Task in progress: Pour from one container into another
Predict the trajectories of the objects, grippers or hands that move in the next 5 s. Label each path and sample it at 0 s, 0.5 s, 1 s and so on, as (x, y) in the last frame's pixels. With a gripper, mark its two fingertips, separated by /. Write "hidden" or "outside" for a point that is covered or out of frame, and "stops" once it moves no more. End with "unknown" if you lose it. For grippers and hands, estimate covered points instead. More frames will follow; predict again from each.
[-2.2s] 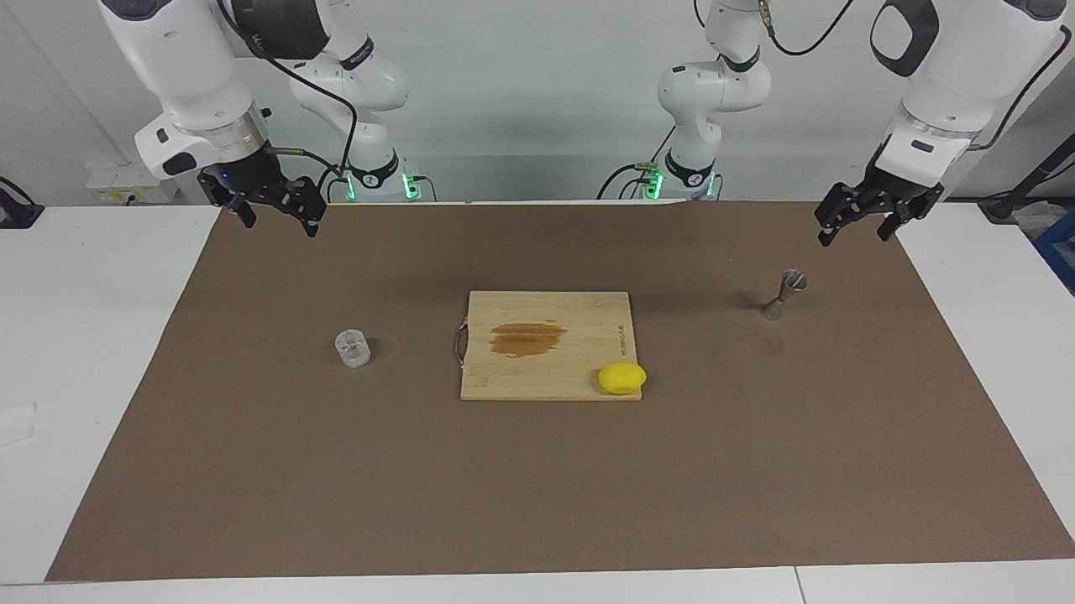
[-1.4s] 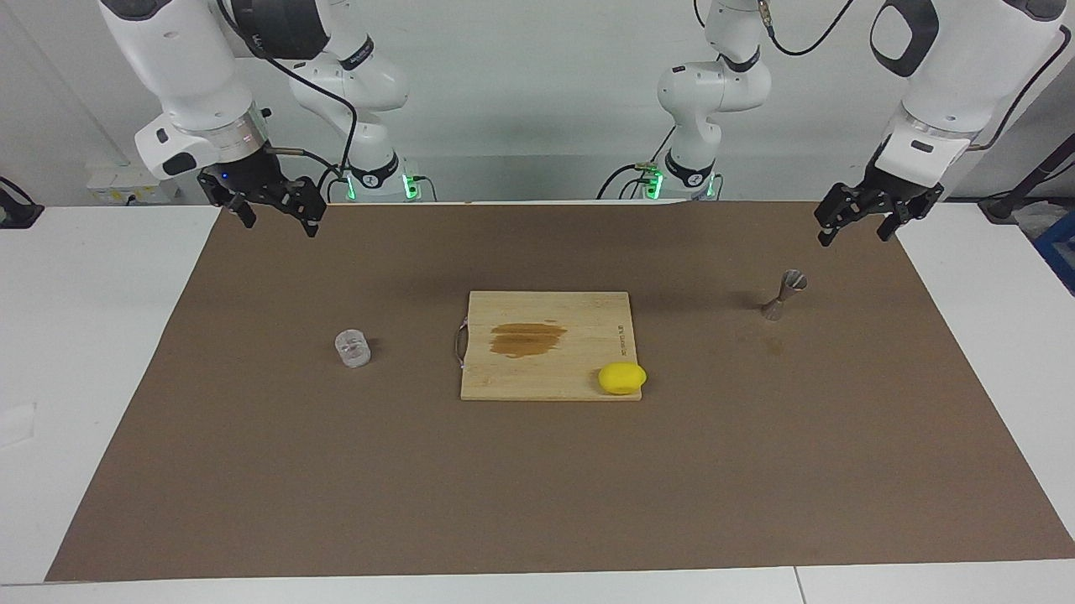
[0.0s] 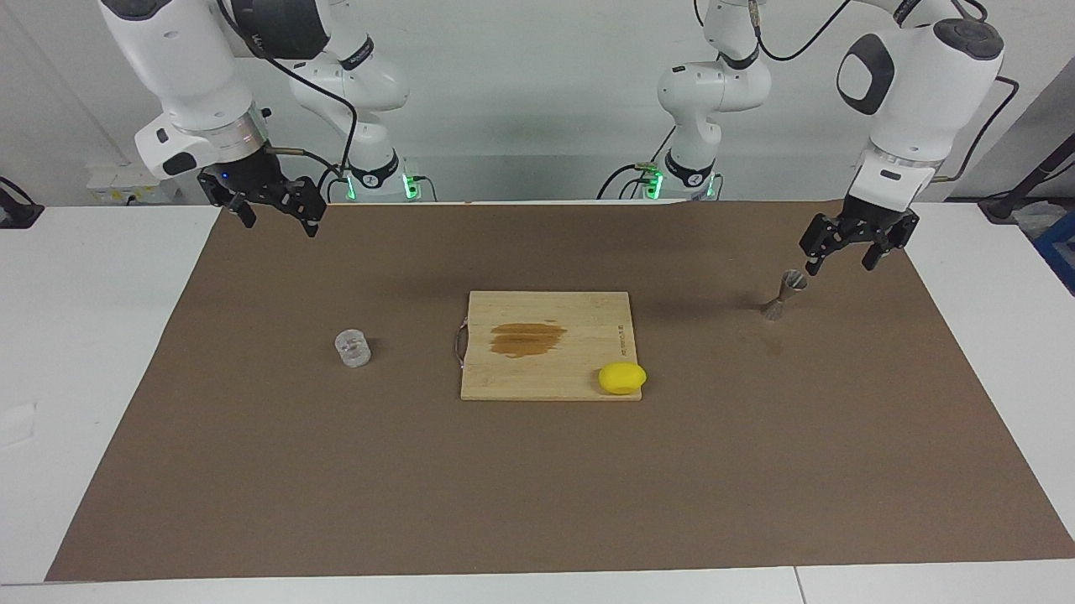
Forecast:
robot's left gripper: (813, 278)/(865, 273) (796, 321)/(844, 316) (784, 331)/(832, 327) (747, 305)/(796, 304) (720, 284)/(769, 287) (767, 266)/(813, 280) (808, 247)/(843, 281) (822, 225)/(849, 275) (834, 232)/(851, 283) (821, 244)/(836, 291) (809, 259)/(821, 302)

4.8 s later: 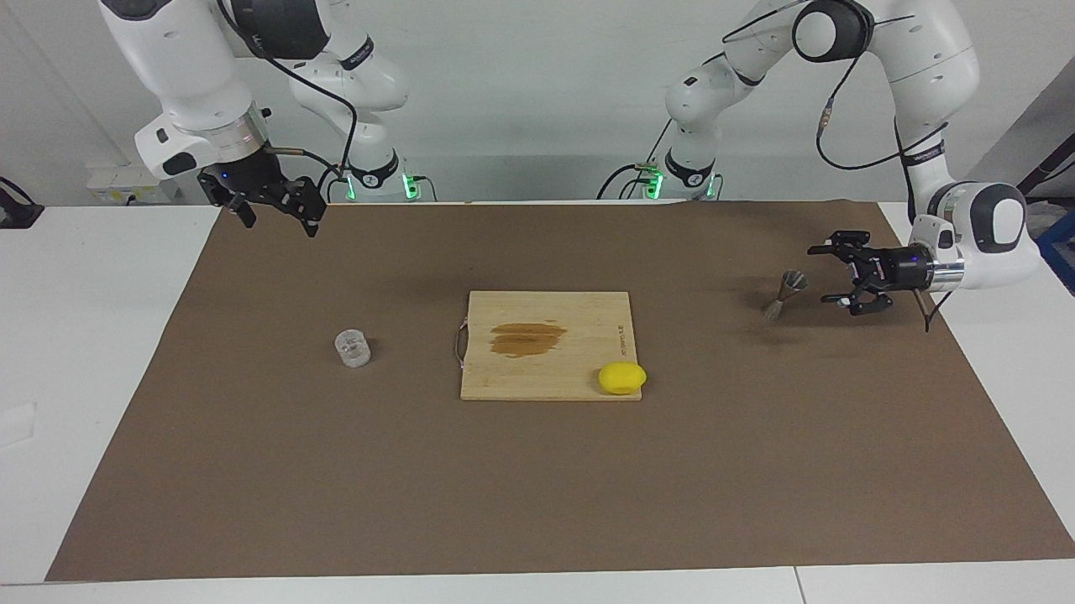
metal jigger: (784, 294) (784, 294) (784, 294) (784, 294) (784, 294) (784, 294) (766, 299) (746, 305) (688, 305) (644, 300) (563, 308)
robot's left gripper: (808, 256)/(820, 299) (803, 265)/(816, 307) (792, 265)/(804, 305) (791, 264)/(802, 304) (786, 268)/(794, 299) (785, 273)/(790, 294) (781, 273)/(786, 294) (746, 281)/(749, 303) (691, 275)/(691, 298) (644, 271)/(643, 294) (556, 280)/(554, 304)

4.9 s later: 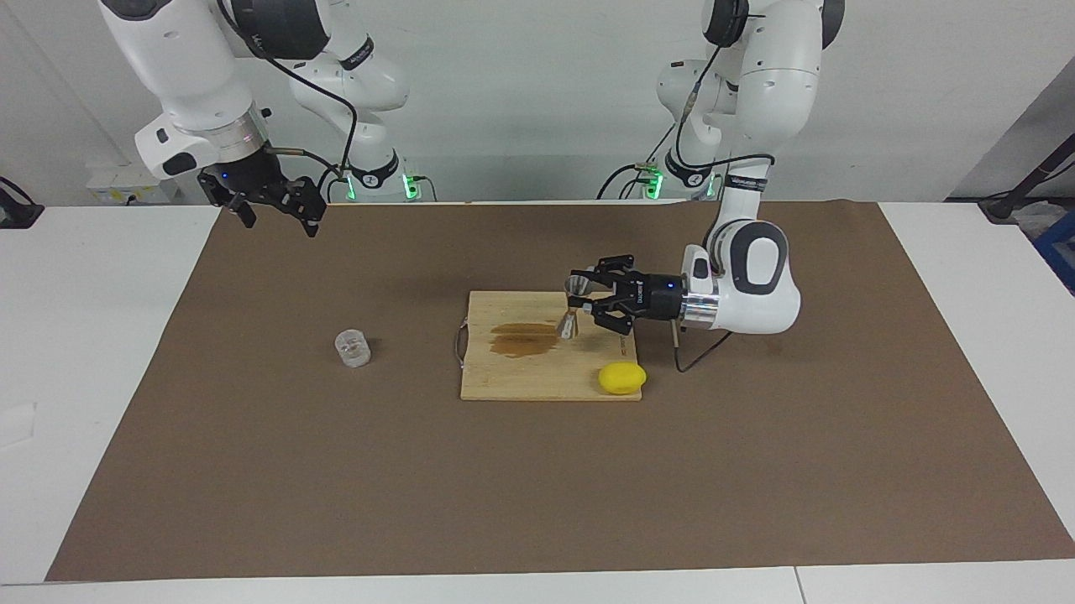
metal jigger: (573, 305) (540, 316) (537, 321) (524, 319) stops
robot's left gripper: (574, 277)/(572, 301) (534, 291)/(534, 316) (531, 301)/(534, 326) (514, 297)/(517, 320) (511, 298)/(513, 320) (522, 295)/(528, 337) (557, 303)/(565, 346) (605, 291)/(609, 332) (673, 272)/(673, 311) (736, 267)/(728, 302) (782, 266)/(770, 301)
robot's right gripper: (253, 223)/(311, 232) (257, 220)/(314, 229) (249, 226)/(305, 235) (253, 251)/(285, 271) (292, 282)/(300, 315) (311, 303)/(300, 343) (336, 316)/(317, 355) (350, 326)/(328, 363) (359, 329)/(337, 364) (367, 335)/(347, 368) (369, 344)/(356, 366)

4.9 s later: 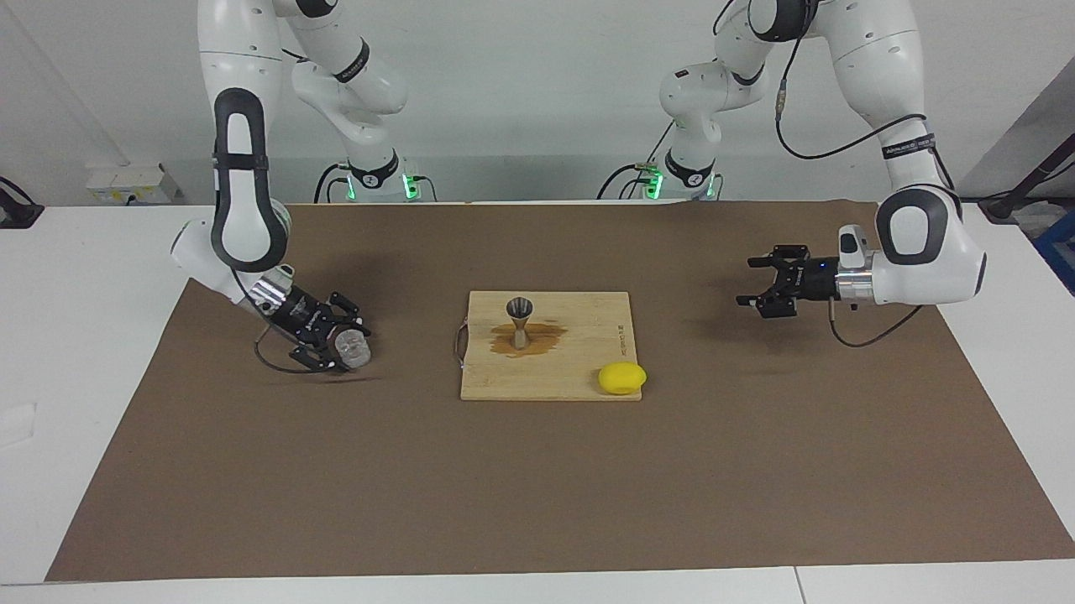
small clear glass: (353, 347) (356, 344) (396, 334) (441, 325) (482, 318) (494, 314) stops
robot's left gripper: (776, 266)/(764, 301) (805, 250)/(793, 286) (799, 224)/(798, 268) (815, 213)/(834, 259) (820, 201)/(861, 240) (810, 203)/(864, 225) (811, 210)/(865, 218) (811, 214)/(863, 213) (821, 222)/(873, 220) (821, 245)/(874, 243) (813, 239)/(866, 238)
robot's right gripper: (369, 341)/(354, 368) (369, 344)/(357, 364) (418, 330)/(409, 352) (461, 323)/(454, 346) (488, 319)/(483, 340) (497, 314)/(495, 335) (494, 314)/(495, 333) (489, 312)/(493, 331) stops

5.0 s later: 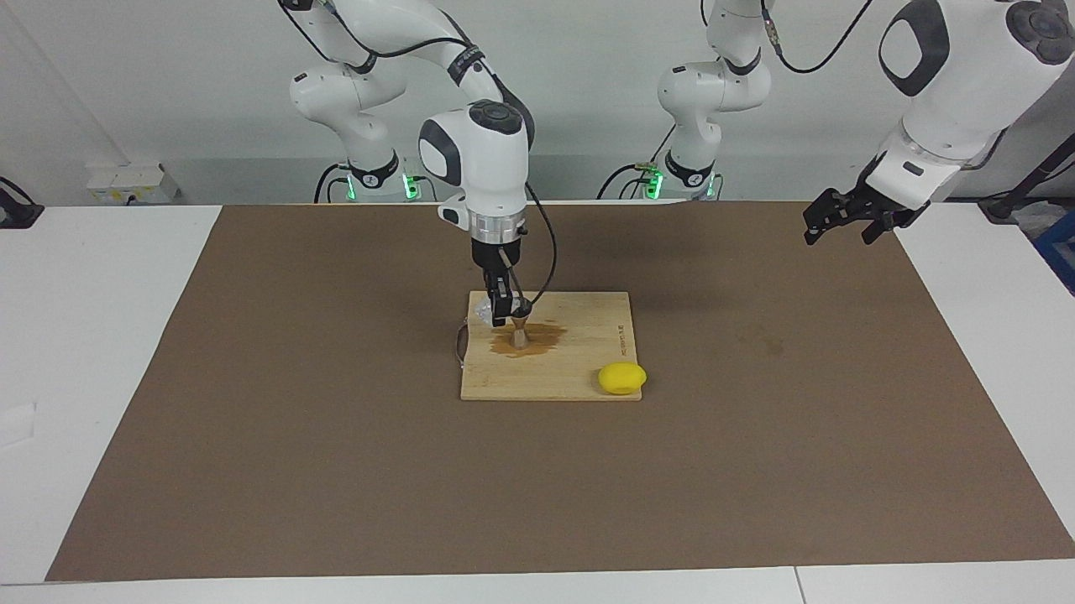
small clear glass: (499, 309) (499, 306) (471, 314) (424, 326) (378, 335) (344, 342) stops
robot's right gripper: (494, 307)/(498, 325) (495, 306)/(497, 325) (482, 312)/(477, 334) (424, 328)/(415, 352) (372, 334)/(365, 357) (355, 341)/(349, 362) (351, 338)/(343, 364) (331, 323)/(315, 362) (321, 303)/(317, 340) (353, 296)/(384, 319) (316, 280)/(360, 296)

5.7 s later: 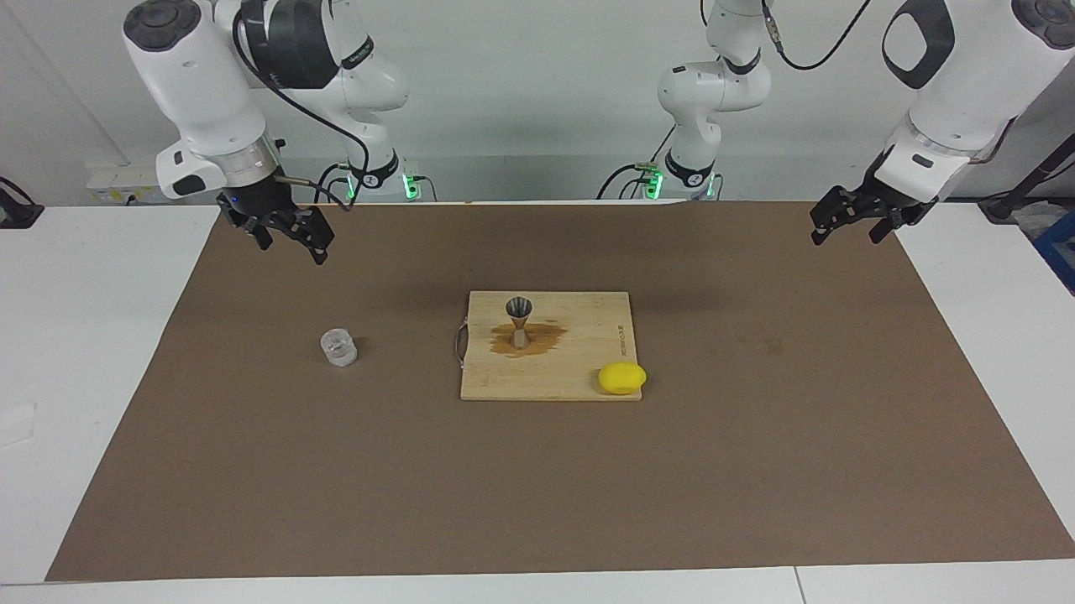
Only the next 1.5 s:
robot's left gripper: (820, 239)/(874, 237) (795, 239)/(850, 240) stops

